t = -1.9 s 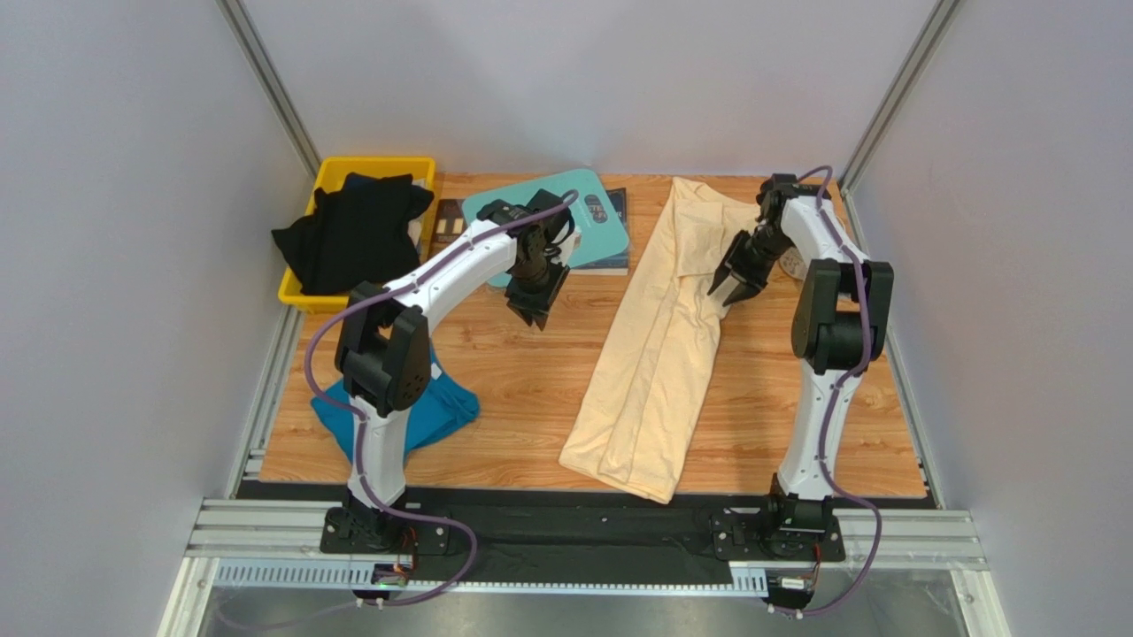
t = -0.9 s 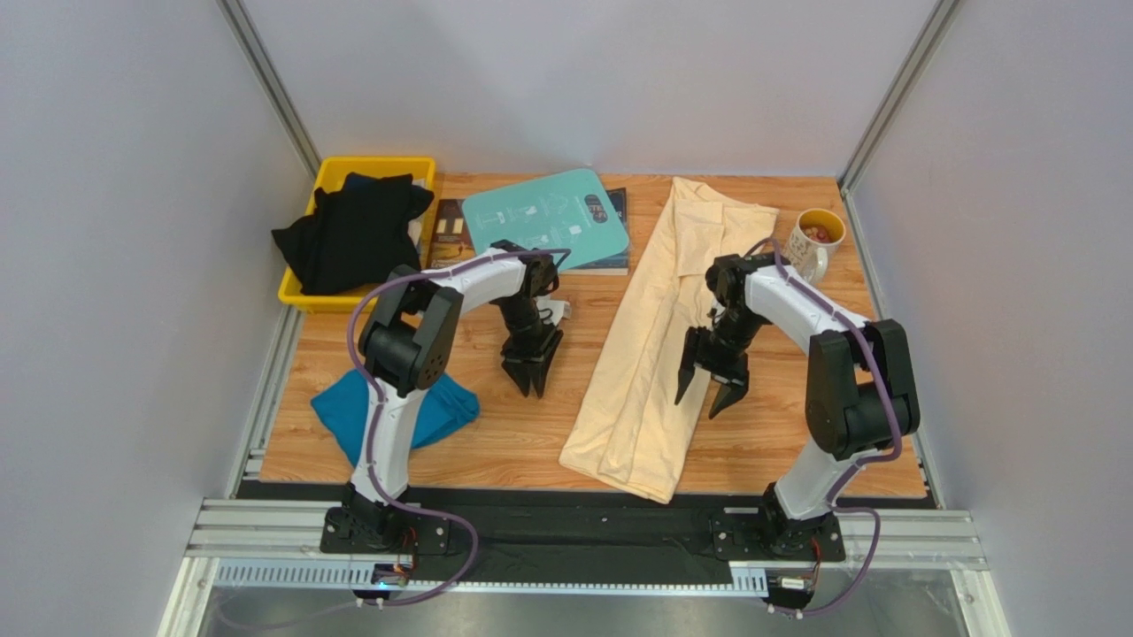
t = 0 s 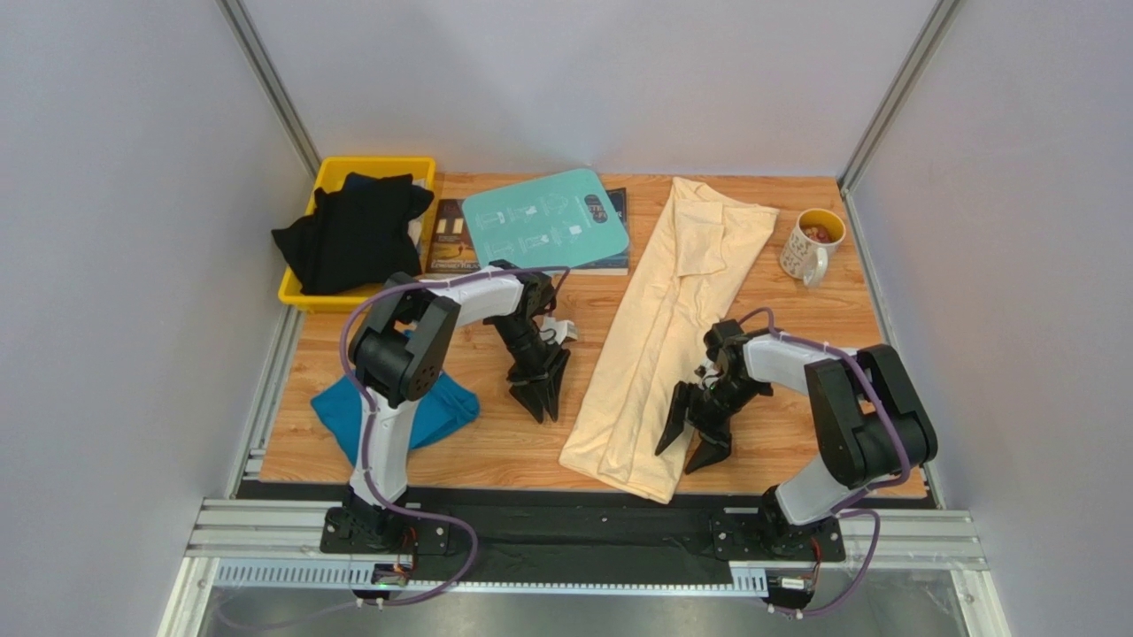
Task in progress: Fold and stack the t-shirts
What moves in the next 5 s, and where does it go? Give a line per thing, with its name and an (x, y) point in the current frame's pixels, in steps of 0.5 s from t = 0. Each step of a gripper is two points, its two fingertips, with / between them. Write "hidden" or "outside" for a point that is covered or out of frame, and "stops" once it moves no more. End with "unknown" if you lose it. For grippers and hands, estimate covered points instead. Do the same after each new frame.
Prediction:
cream t-shirt: (667, 336) (667, 336) (667, 336) (666, 333) (669, 328) (679, 297) (683, 285) (687, 280) stops
robot's left gripper: (544, 422)/(556, 420) (564, 439)/(576, 437) (567, 442)/(577, 439) (573, 443)/(573, 443) (577, 433)/(577, 433) (609, 351)/(609, 351) (596, 319)/(596, 319) (637, 286)/(637, 286) (643, 279)/(643, 279) (632, 269)/(632, 269) (614, 266)/(623, 262)
robot's right gripper: (656, 454)/(684, 470) (652, 459)/(678, 477) (648, 466)/(672, 483) (643, 468)/(652, 473) (656, 462)/(656, 462) (645, 414)/(645, 414) (661, 358)/(661, 358) (674, 311)/(674, 311) (676, 307)/(676, 307) (680, 305)/(680, 305) (687, 306)/(687, 306)

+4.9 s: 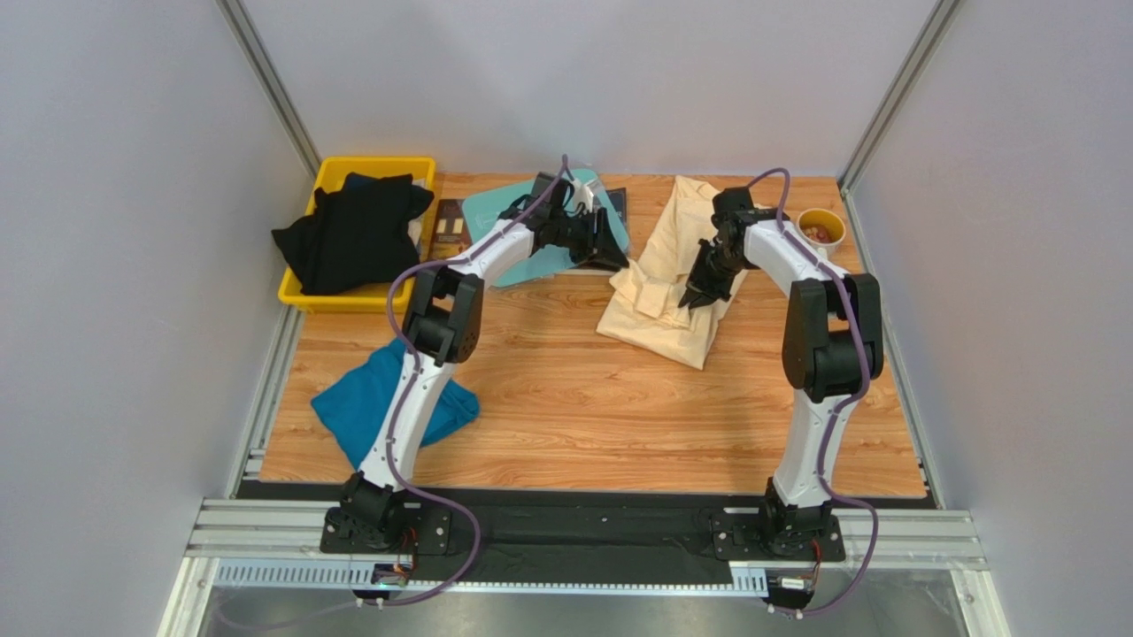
robot's left gripper: (619, 268)/(628, 264) (593, 264)/(602, 258) (593, 270)/(602, 264) (606, 287)/(615, 282) (618, 287)/(627, 284) (641, 319)/(646, 317) (639, 330)/(639, 330) (632, 337)/(632, 337) (624, 350)/(624, 350) (613, 342)/(613, 342) (600, 332)/(600, 332)
robot's right gripper: (685, 307)/(685, 307) (691, 298)/(691, 298) (695, 295)/(700, 298) (691, 280)/(705, 290) (694, 275)/(709, 286) (701, 274)/(715, 287) (701, 273)/(712, 286) (700, 257)/(706, 271) (709, 252)/(713, 261) (724, 255)/(726, 261) (722, 250)/(728, 263)

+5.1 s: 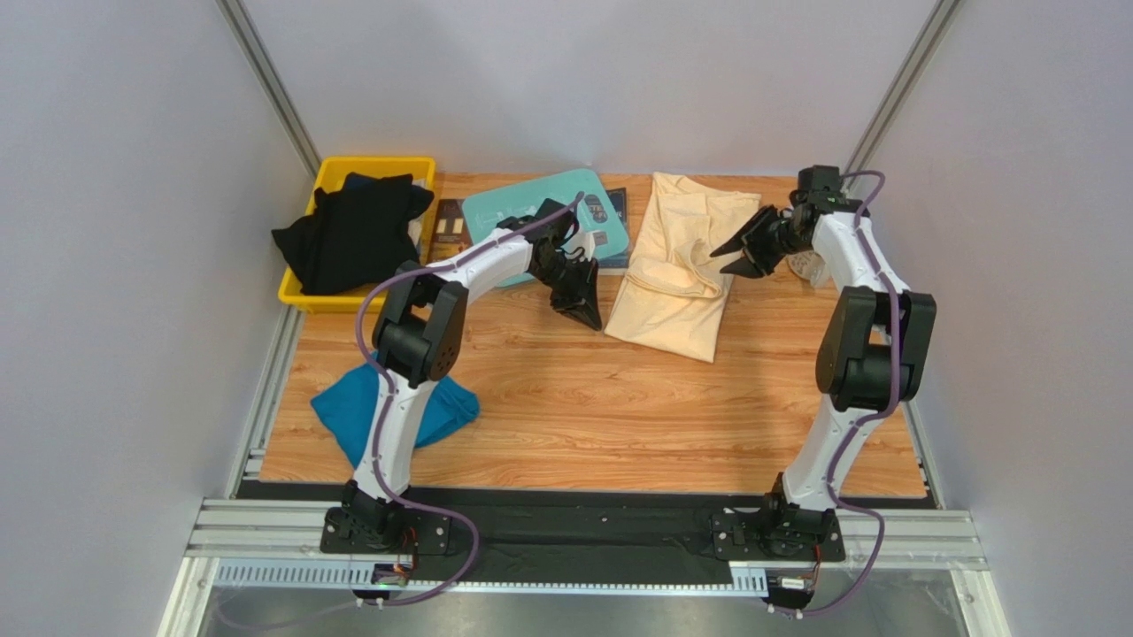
cream t-shirt: (683, 267) (683, 267) (682, 271) (673, 292) (663, 314) (662, 315) (662, 315) (663, 315) (664, 315) (666, 314) (674, 309)
robot's left gripper: (600, 328)/(600, 328) (612, 308)/(613, 307) (620, 325)/(620, 325) (603, 359)/(603, 359) (587, 372)/(587, 372) (595, 333)/(597, 333) (609, 350)/(609, 350) stops
robot's right gripper: (713, 255)/(721, 269) (682, 326)/(694, 334) (690, 347)/(700, 354) (683, 383)/(694, 388) (689, 385)/(703, 390) (646, 339)/(660, 342) (632, 333)/(646, 334) (620, 341)/(633, 343) (624, 350)/(636, 352) (635, 346)/(644, 347) (653, 331)/(662, 330)

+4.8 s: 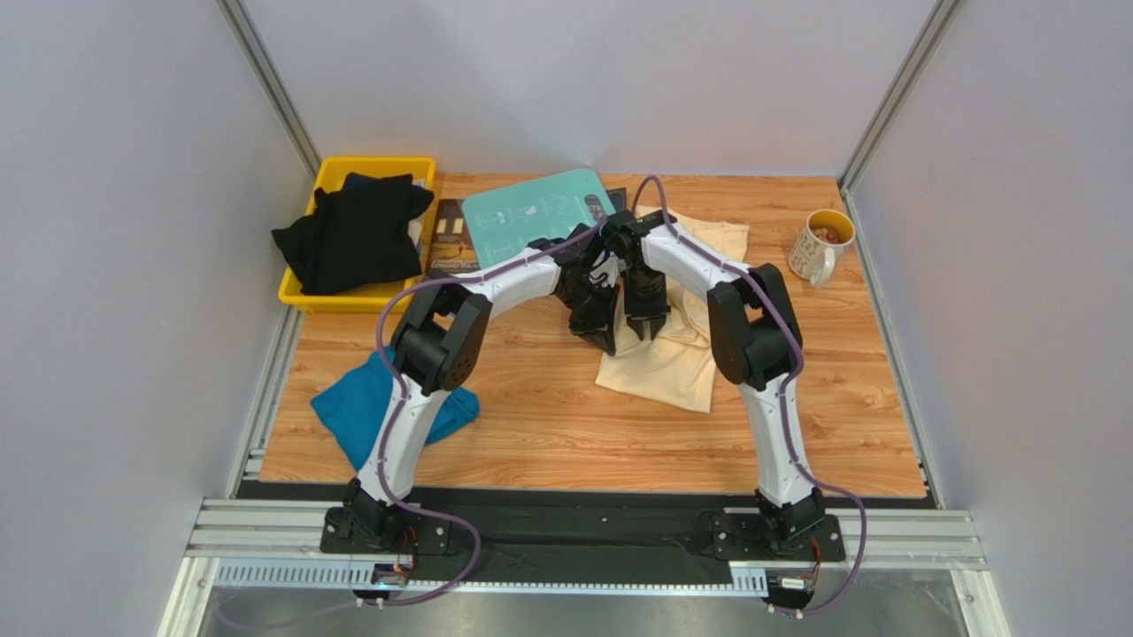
robot's left gripper: (614, 355)/(614, 355) (614, 351)/(614, 351) (611, 359)/(611, 359) (593, 353)/(601, 354) (585, 358)/(596, 358) (589, 363)/(599, 360) (593, 369)/(603, 366) (607, 382)/(616, 381) (610, 380)/(610, 380) (603, 364)/(603, 364) (599, 333)/(599, 333)
robot's right gripper: (647, 336)/(655, 336) (669, 307)/(678, 306) (684, 267)/(695, 267) (711, 289)/(731, 293) (693, 375)/(723, 385) (688, 400)/(718, 411) (685, 404)/(715, 416) (687, 405)/(711, 415) (690, 408)/(690, 408) (697, 388)/(697, 388) (707, 367)/(707, 367)

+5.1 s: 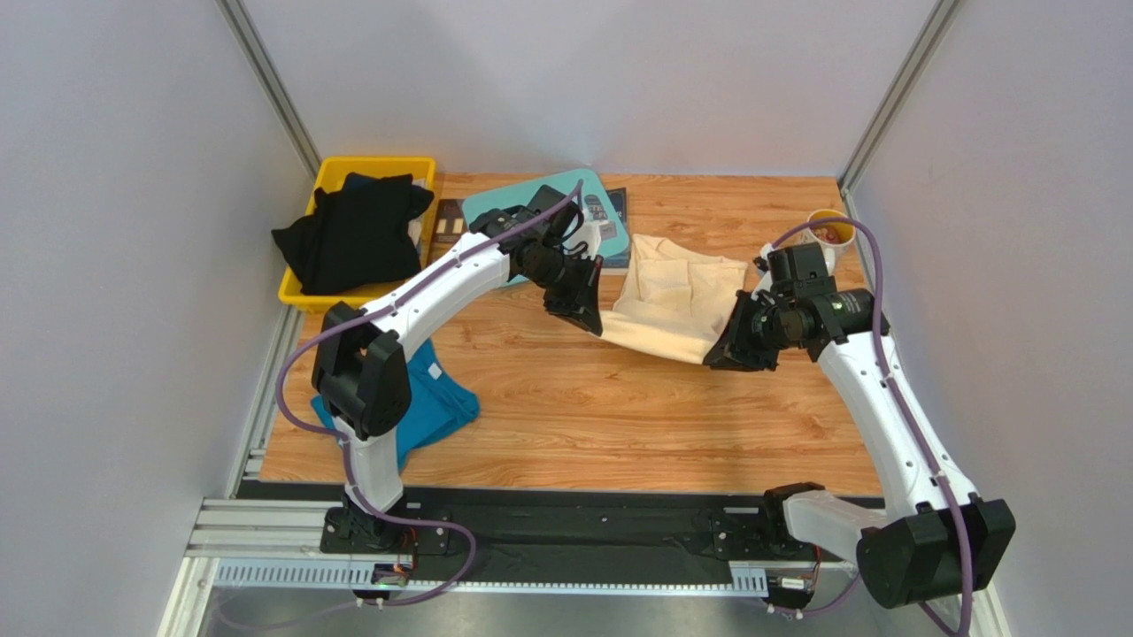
robot's left gripper: (599, 331)/(599, 331) (622, 285)/(622, 285) (635, 276)/(635, 276) (646, 262)/(646, 262) (646, 269)/(646, 269) (621, 254)/(645, 256) (610, 266)/(633, 267) (607, 278)/(629, 279) (608, 286)/(629, 287) stops
robot's right gripper: (710, 364)/(710, 364) (710, 347)/(710, 347) (726, 321)/(726, 321) (728, 312)/(728, 312) (730, 304)/(730, 304) (726, 299)/(740, 304) (719, 257)/(735, 264) (714, 263)/(735, 271) (709, 279)/(721, 283) (712, 272)/(712, 272) (710, 247)/(710, 247)

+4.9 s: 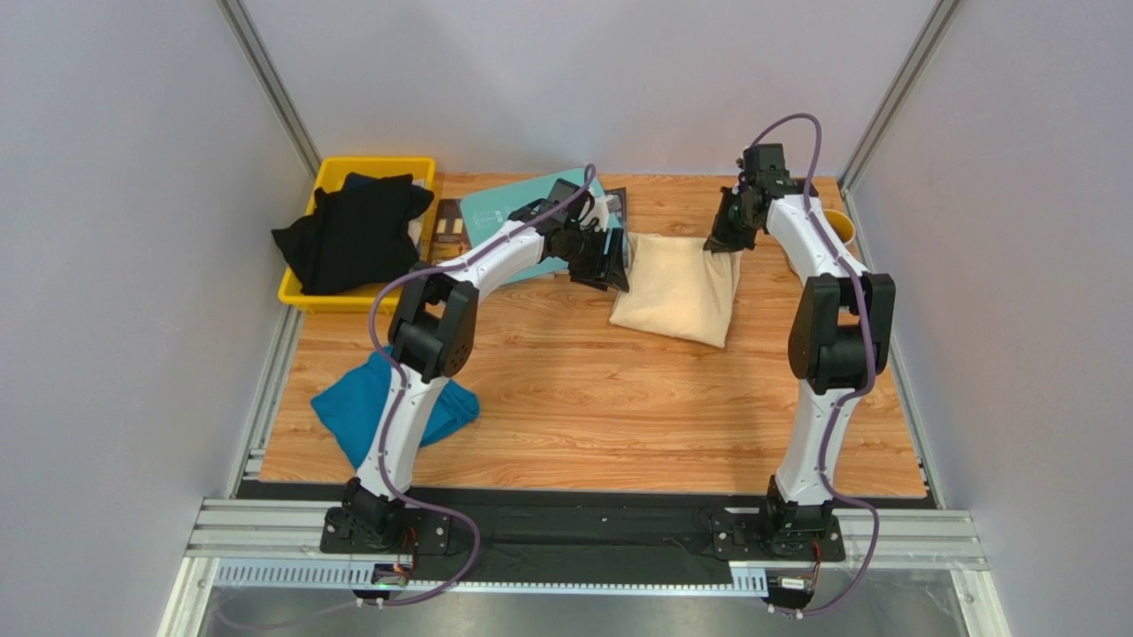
robot's left gripper: (609, 289)/(629, 290) (606, 299)/(626, 299) (620, 290)/(639, 292) (639, 300)/(657, 301) (638, 307)/(653, 308) (627, 319)/(642, 321) (624, 334)/(641, 336) (591, 320)/(612, 318) (615, 320)/(632, 315) (626, 301)/(643, 295) (637, 295)/(654, 288)
robot's right gripper: (710, 249)/(710, 249) (694, 239)/(710, 245) (707, 218)/(728, 224) (701, 268)/(718, 274) (701, 266)/(719, 272) (711, 261)/(731, 268) (715, 255)/(739, 266) (721, 279)/(750, 294) (706, 300)/(732, 318) stops

